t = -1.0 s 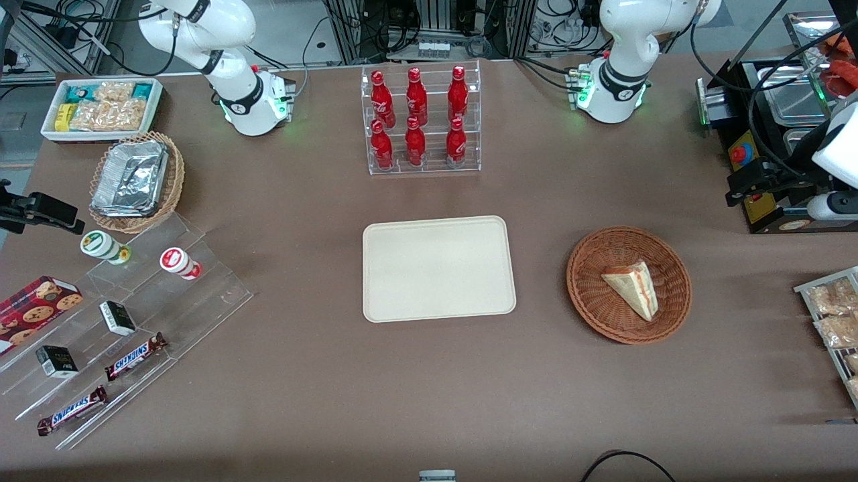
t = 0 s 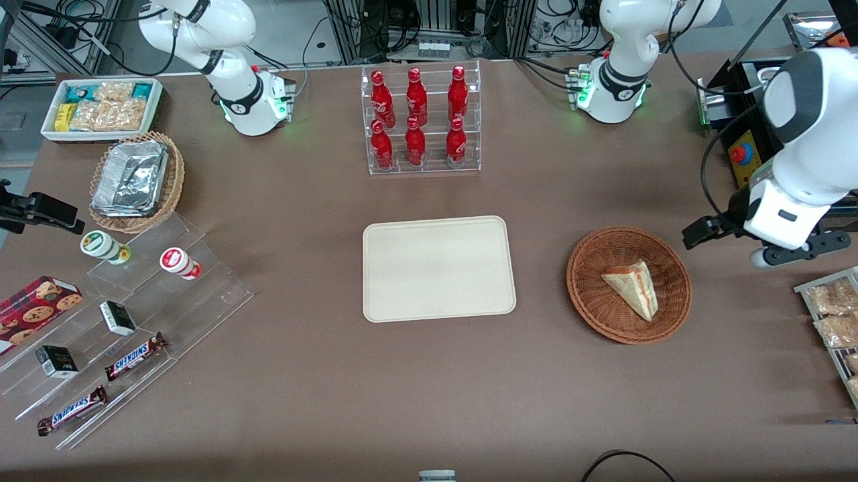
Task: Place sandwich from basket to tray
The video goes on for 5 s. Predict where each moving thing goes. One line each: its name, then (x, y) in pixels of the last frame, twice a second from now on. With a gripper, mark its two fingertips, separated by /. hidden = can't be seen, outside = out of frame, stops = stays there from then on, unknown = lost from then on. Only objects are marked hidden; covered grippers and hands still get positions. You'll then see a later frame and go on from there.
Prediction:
triangular sandwich: (634, 288) (634, 288) (634, 288) (634, 288) (634, 288) (642, 293) (581, 271) (497, 263) (443, 271) (432, 271) (433, 267)
gripper: (689, 244)/(734, 232) (661, 268)/(693, 250) (641, 275)/(669, 256) (622, 282)/(650, 264) (621, 284)/(638, 273) (635, 282)/(643, 277) (598, 251)/(605, 248) (481, 233)/(488, 232) (435, 250)/(441, 250) stops

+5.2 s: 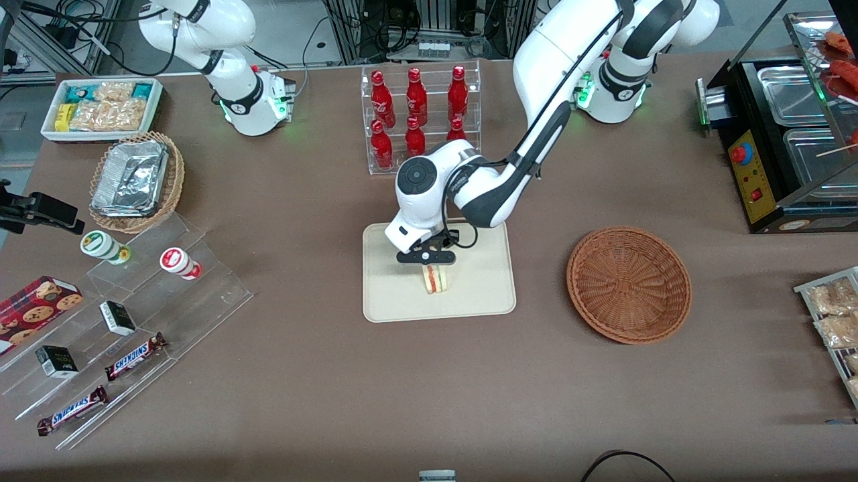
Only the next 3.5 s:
gripper: (429, 250)/(437, 250) (412, 251)/(445, 250) (435, 243)/(479, 235) (528, 237)/(577, 226) (626, 199)/(683, 194) (692, 190)/(751, 191) (724, 184)/(786, 190) (736, 167)/(799, 169)

